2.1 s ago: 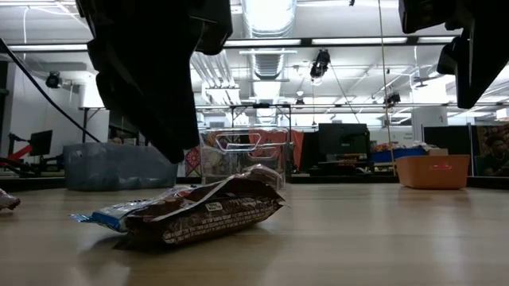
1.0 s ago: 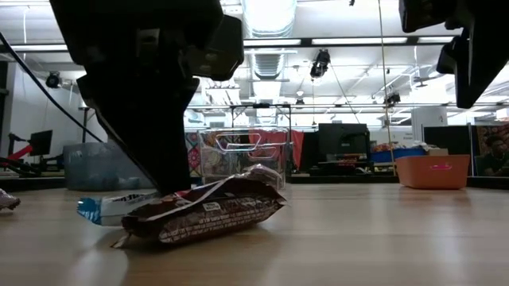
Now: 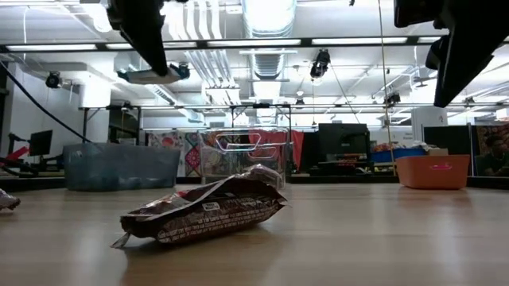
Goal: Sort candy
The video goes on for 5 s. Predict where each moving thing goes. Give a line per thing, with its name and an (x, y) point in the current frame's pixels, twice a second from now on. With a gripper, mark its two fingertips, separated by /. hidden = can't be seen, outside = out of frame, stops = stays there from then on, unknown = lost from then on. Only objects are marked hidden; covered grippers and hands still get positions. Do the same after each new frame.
white and blue Hershey's bar: (153, 75) (141, 124) (139, 158) (142, 175) stops
brown wrapped candy bar: (203, 210) (203, 210) (203, 210) (203, 210) (203, 210) (203, 210) (203, 210) (203, 210) (203, 210) (191, 208) (176, 207)
robot's left gripper: (164, 74)/(164, 74) (147, 120)/(147, 120) (138, 154)/(138, 154) (139, 156)/(141, 157) (152, 129)/(155, 130) (179, 77)/(179, 72) (173, 70)/(171, 64) (172, 73)/(171, 67) (172, 73)/(171, 67) (173, 81)/(172, 75) (173, 88)/(173, 82)
robot's right gripper: (449, 88)/(441, 103) (426, 89)/(422, 100) (415, 89)/(413, 98) (414, 88)/(412, 98) (429, 87)/(428, 101) (453, 90)/(446, 106) (393, 120)/(365, 126) (308, 115)/(288, 119) (253, 128)/(240, 127) (227, 189)/(215, 180) (207, 215)/(200, 207)

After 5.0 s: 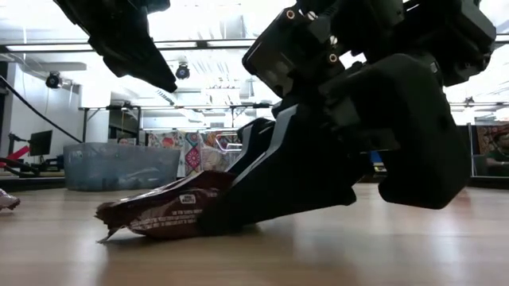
brown wrapped candy bar: (175, 207) (186, 149) (223, 85) (246, 107) (250, 144) (249, 153) (248, 159) (249, 169) (250, 173) stops
robot's left gripper: (173, 88)/(173, 82) (167, 71)/(166, 64) (155, 51)/(152, 42) (153, 56)/(151, 48) (154, 57)/(152, 49) (156, 57)/(154, 49) (156, 57)/(154, 49) (156, 57)/(155, 49) (124, 56)/(121, 42) outside outside
robot's right gripper: (207, 214)/(200, 206) (198, 126)/(196, 129) (225, 51)/(226, 55) (250, 108)/(253, 109) (265, 139)/(270, 138) (260, 144)/(264, 143) (260, 151)/(264, 149) (259, 151)/(265, 149) (264, 107)/(269, 107) (282, 64)/(284, 69) (288, 54)/(288, 61)

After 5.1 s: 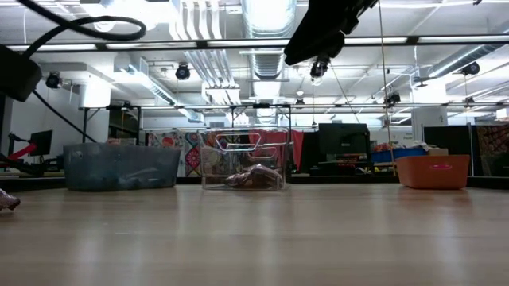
white and blue Hershey's bar: hidden hidden hidden hidden (81, 107) (134, 127) (134, 160) (134, 170) (135, 174) stops
robot's left gripper: outside outside outside outside (100, 105)/(100, 105) (132, 127)/(133, 127) (132, 156)/(133, 156) (132, 169)/(133, 169) (132, 164)/(135, 164) (148, 119)/(151, 117) (163, 53)/(161, 44)
robot's right gripper: (288, 54)/(289, 61) (288, 53)/(289, 61) (288, 53)/(289, 61) (291, 49)/(291, 57) (336, 58)/(332, 65) (361, 58)/(354, 66) (360, 57)/(353, 66) (360, 57)/(353, 66) (360, 58)/(354, 66) (379, 73)/(377, 82) (437, 105)/(433, 114)

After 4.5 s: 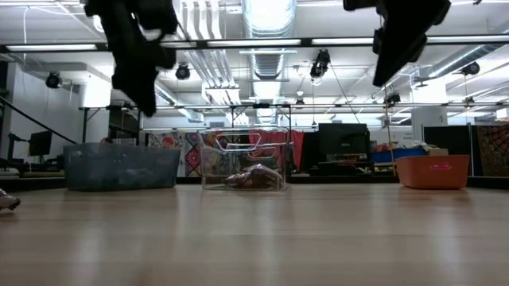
brown wrapped candy bar: (2, 200) (2, 200) (2, 200) (2, 200) (2, 200) (2, 200) (40, 171) (137, 96) (193, 84) (223, 114) (240, 137)
robot's left gripper: (148, 119)/(151, 117) (163, 53)/(161, 44) (88, 75)/(80, 60) outside outside outside outside (94, 105)/(83, 101) (217, 84)/(213, 85) (238, 123)/(236, 125) (242, 141)/(240, 143)
robot's right gripper: (379, 73)/(377, 82) (437, 105)/(433, 114) (451, 106)/(445, 116) (447, 107)/(441, 116) (447, 107)/(441, 116) (447, 107)/(440, 116) (447, 107)/(440, 116) (446, 107)/(440, 116) (438, 109)/(432, 117) (429, 108)/(423, 116) (427, 108)/(422, 115)

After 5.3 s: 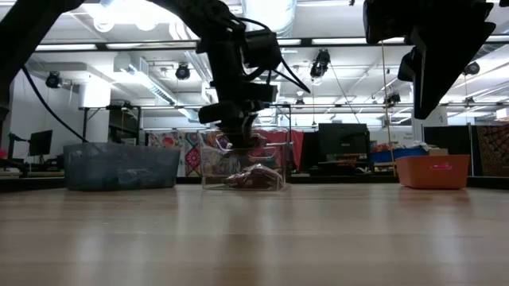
brown wrapped candy bar: (240, 147) (239, 153) (236, 159) (234, 165) (232, 171) stops
robot's left gripper: (246, 151)/(243, 153) (246, 152)/(243, 154) (245, 145)/(241, 148) (254, 102)/(252, 102) (255, 54)/(252, 51) (238, 58)/(236, 54) (240, 62)/(239, 58) (241, 61)/(240, 57) (241, 66)/(240, 62) (257, 58)/(256, 51) (269, 48)/(270, 32)
robot's right gripper: (426, 107)/(421, 115) (425, 106)/(419, 114) (425, 106)/(419, 114) (442, 103)/(436, 113) (495, 91)/(479, 106) outside outside outside outside outside (347, 66)/(347, 66)

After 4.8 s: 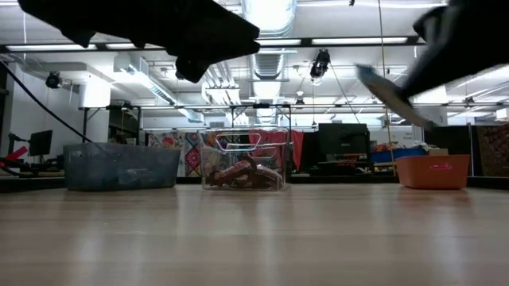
white and blue Hershey's bar: (394, 98) (321, 68) (311, 70) (307, 75) (222, 88) (131, 99) (120, 121) (129, 148) (135, 165) (139, 174) (139, 175)
robot's left gripper: (256, 46)/(256, 35) (287, 68)/(296, 52) (302, 53)/(314, 37) (306, 51)/(307, 50) (245, 70)/(245, 70) (131, 83)/(131, 83) (122, 129)/(122, 129) (139, 145)/(140, 145) (149, 142)/(151, 145) (142, 120)/(145, 126) (156, 37)/(155, 31)
robot's right gripper: (405, 99)/(405, 99) (323, 63)/(323, 63) (320, 62)/(320, 62) (319, 61)/(319, 61) (324, 57)/(324, 57) (322, 58)/(322, 58) (321, 59)/(321, 59) (322, 60)/(322, 60) (322, 62)/(322, 62) (323, 72)/(323, 72) (323, 66)/(323, 66)

